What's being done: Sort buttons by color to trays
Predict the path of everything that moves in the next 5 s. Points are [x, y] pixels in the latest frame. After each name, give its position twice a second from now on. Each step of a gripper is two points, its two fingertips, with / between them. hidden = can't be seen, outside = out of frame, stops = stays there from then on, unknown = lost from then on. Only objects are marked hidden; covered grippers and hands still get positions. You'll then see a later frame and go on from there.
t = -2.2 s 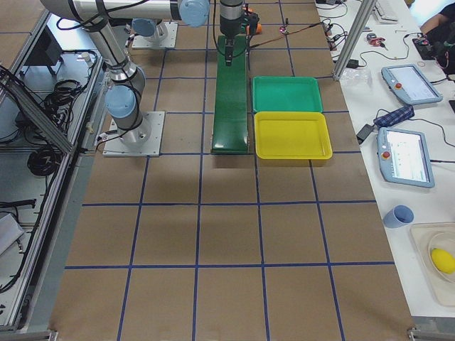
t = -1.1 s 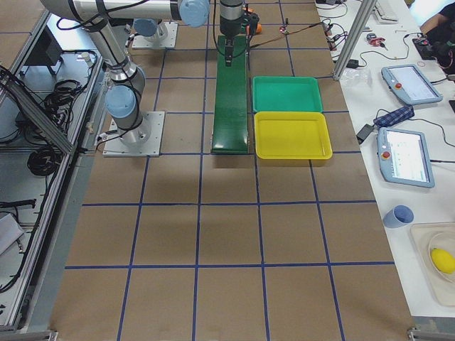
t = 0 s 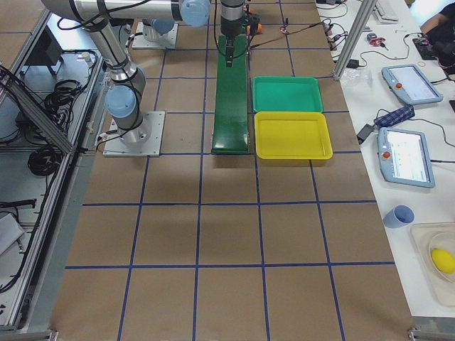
orange cylinder with white print: [248, 11] hidden hidden hidden [250, 6] [244, 18] [238, 29] [233, 39] [233, 42] [233, 45] [232, 47]
robot's left gripper: outside/[250, 3] [251, 5]/[246, 10] [249, 7]/[244, 12] [246, 12]/[243, 16] [252, 3]/[249, 5] [246, 8]/[239, 8] [238, 29]/[230, 29] [236, 37]/[227, 37] [244, 30]/[228, 31] [245, 13]/[232, 14] [251, 12]/[241, 16]

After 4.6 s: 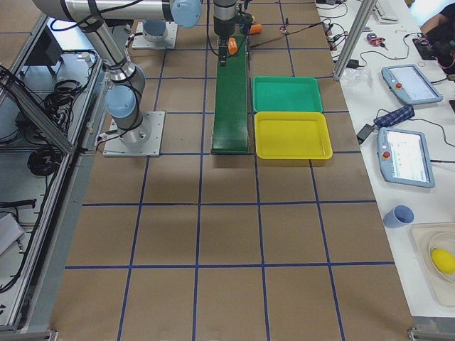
orange cylinder with white print: [232, 45] [232, 48] [232, 50] [232, 52] [232, 55] [232, 58] [232, 60] [232, 63] [232, 66] [232, 68] [232, 70]
robot's left gripper: [245, 11]/[233, 13] [252, 13]/[244, 18] [255, 23]/[254, 30] [254, 28]/[256, 35] [256, 26]/[258, 33] [257, 27]/[259, 34] [256, 31]/[257, 37] [255, 27]/[255, 31] [241, 25]/[236, 27] [234, 38]/[226, 39] [235, 41]/[225, 41]
robot's right gripper: [225, 52]/[223, 66] [224, 52]/[223, 66] [222, 55]/[220, 69] [221, 56]/[220, 70] [222, 55]/[221, 69] [223, 55]/[221, 69] [225, 57]/[223, 71] [229, 57]/[228, 71] [235, 56]/[233, 70] stops

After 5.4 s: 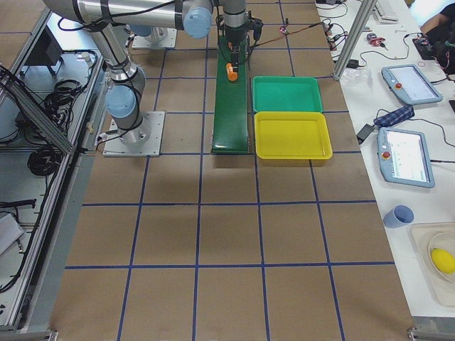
orange cylinder with white print: [232, 72] [232, 75] [232, 78] [232, 80] [231, 83] [231, 85] [231, 88] [231, 91] [231, 94] [231, 97] [231, 100]
plain orange cylinder: hidden hidden hidden [231, 49] [231, 51] [231, 53] [231, 55] [231, 58] [231, 60] [231, 63] [231, 66]
robot's left gripper: [240, 33]/[225, 35] [254, 17]/[239, 19] [263, 16]/[249, 16] [260, 17]/[247, 16] [256, 21]/[242, 20] [255, 23]/[241, 22] [252, 27]/[244, 26] [254, 18]/[249, 18] [251, 15]/[245, 15] [244, 26]/[240, 27] [239, 36]/[237, 38]

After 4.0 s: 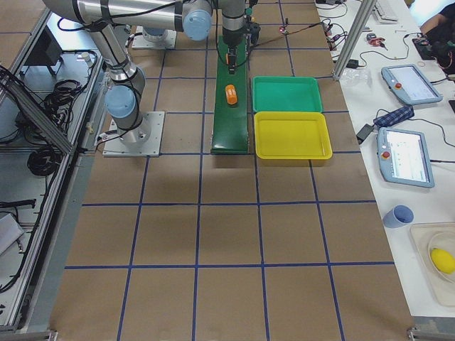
orange cylinder with white print: [231, 94] [231, 98] [231, 101] [231, 104] [231, 106] [231, 109] [231, 112] [231, 116] [231, 119] [231, 121] [230, 124]
plain orange cylinder: [231, 60] [231, 63] [231, 67] [231, 69] [231, 72] [231, 75] [231, 77] [231, 79] [231, 81] [231, 84] [230, 86]
dark push button with green cap: [247, 12] hidden hidden hidden hidden hidden hidden hidden [233, 51] [233, 53] [233, 55]
robot's left gripper: [250, 15]/[245, 16] [243, 27]/[240, 28] [238, 36]/[237, 39] [235, 38]/[235, 41] [234, 38]/[235, 43] [238, 24]/[240, 31] [246, 17]/[241, 23] [253, 18]/[242, 22] [250, 22]/[236, 22] [248, 25]/[235, 26] [248, 28]/[237, 29]

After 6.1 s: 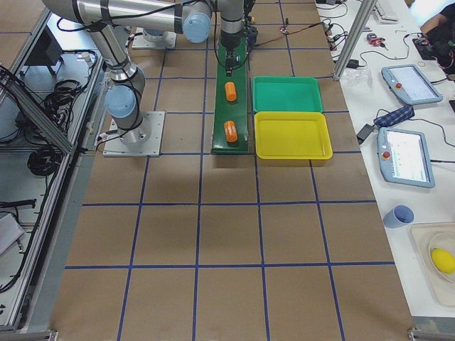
orange cylinder with white print: [230, 131] [230, 135] [230, 138] [230, 142] [232, 152] [235, 165] [238, 172] [240, 179] stops
plain orange cylinder: [230, 92] [230, 94] [230, 97] [230, 100] [230, 102] [230, 104] [230, 108] [230, 111] [230, 114] [230, 117] [230, 120]
dark push button with green cap: [233, 60] [233, 62] [233, 65] [233, 67] [233, 69] [233, 72] [233, 74] [233, 76] [232, 79] [232, 82] [238, 81]
robot's left gripper: [246, 22]/[242, 25] [244, 28]/[241, 31] [239, 39]/[238, 42] [232, 40]/[234, 46] [235, 26]/[240, 35] [248, 11]/[253, 18] [246, 8]/[250, 16] [246, 10]/[249, 18] [245, 14]/[246, 22] [244, 17]/[245, 21] [244, 12]/[245, 16]
robot's right gripper: [230, 62]/[229, 76] [230, 62]/[229, 76] [230, 62]/[229, 76] [231, 63]/[230, 77] [235, 69]/[234, 83] [239, 67]/[237, 81] [240, 65]/[239, 78] [238, 65]/[237, 78] [232, 72]/[232, 84] [230, 76]/[229, 88] [226, 83]/[226, 88]

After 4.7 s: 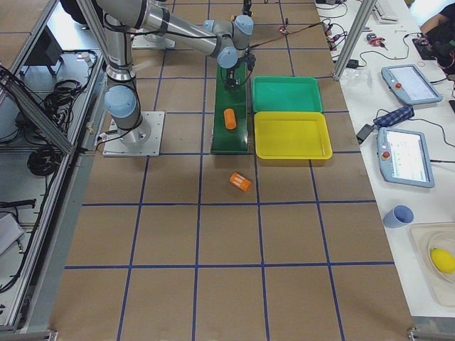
orange cylinder with white print: [240, 182] [240, 182] [240, 182] [240, 182] [240, 182] [240, 182] [240, 182] [240, 182] [240, 183] [240, 184] [236, 193]
plain orange cylinder: [230, 119] [230, 122] [230, 124] [230, 128] [230, 131] [230, 135] [230, 139] [233, 149] [235, 159] [238, 169] [243, 172]
dark push button with green cap: [232, 83] [242, 79] [252, 75] [261, 87] [270, 98] [277, 107] stops
dark push button with green cap: hidden hidden hidden hidden hidden [234, 50] [233, 72] [233, 75] [233, 77] [233, 80] [232, 82]
robot's left gripper: [244, 14]/[245, 18] [240, 15]/[240, 18] [234, 27]/[234, 31] [233, 36]/[233, 40] [233, 33]/[232, 40] [238, 15]/[238, 23] [241, 12]/[242, 20] [243, 15]/[243, 23] [241, 18]/[241, 25] [240, 19]/[240, 21] [243, 18]/[243, 20]
robot's right gripper: [227, 80]/[227, 89] [229, 80]/[229, 84] [249, 78]/[249, 82] [268, 93]/[269, 98] [271, 102]/[271, 107] [273, 93]/[273, 105] [255, 72]/[254, 84] [238, 66]/[236, 78] [236, 70]/[234, 82] [236, 74]/[235, 86] [233, 79]/[232, 90]

